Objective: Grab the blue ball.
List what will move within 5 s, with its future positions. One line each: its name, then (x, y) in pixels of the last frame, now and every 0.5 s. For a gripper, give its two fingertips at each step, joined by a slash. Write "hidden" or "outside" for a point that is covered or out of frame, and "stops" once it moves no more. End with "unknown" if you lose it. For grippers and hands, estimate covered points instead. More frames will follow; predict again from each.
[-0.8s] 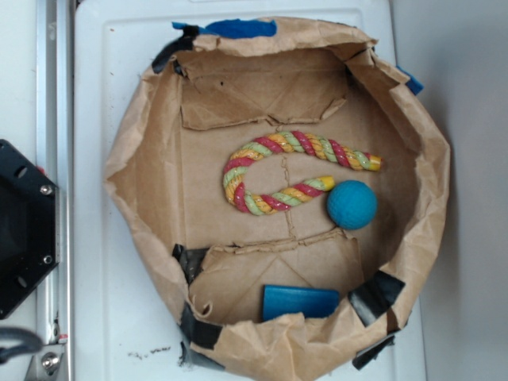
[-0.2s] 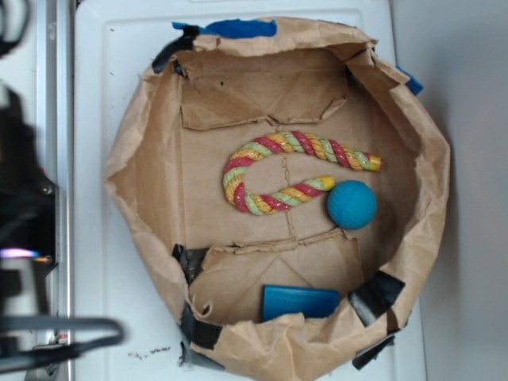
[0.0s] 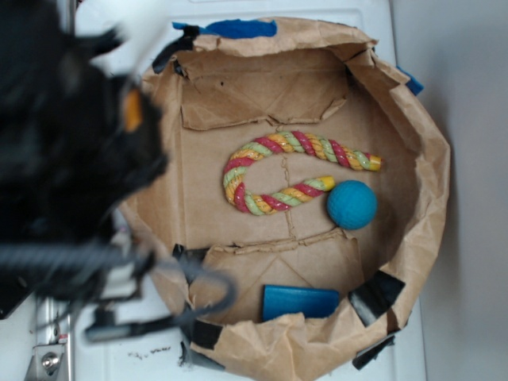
black robot gripper: (115, 52)/(99, 258) (176, 47)/(163, 238) (233, 56)/(227, 228) (285, 60)/(288, 216) (310, 40)/(319, 192) (295, 52)/(301, 208) (278, 91)/(274, 250) (301, 105)/(296, 257) (311, 119)/(306, 262) (301, 115)/(296, 259) (290, 112)/(286, 257)

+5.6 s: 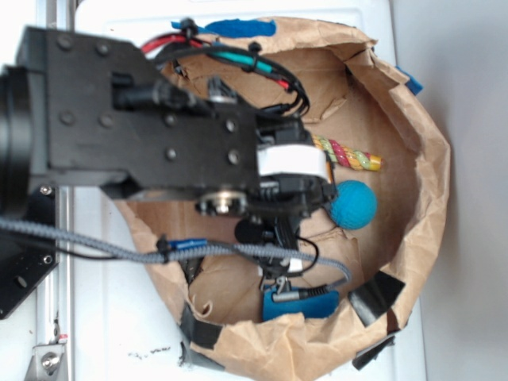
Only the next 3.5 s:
blue ball: (352, 205) (352, 205) hidden hidden hidden hidden hidden (284, 179)
black robot gripper: (278, 107)/(274, 254) (298, 140)/(290, 269) (349, 151)/(343, 262) (355, 158)/(346, 257) (357, 172)/(348, 241) (354, 181)/(346, 228) (353, 179)/(345, 227) (297, 155)/(294, 210)

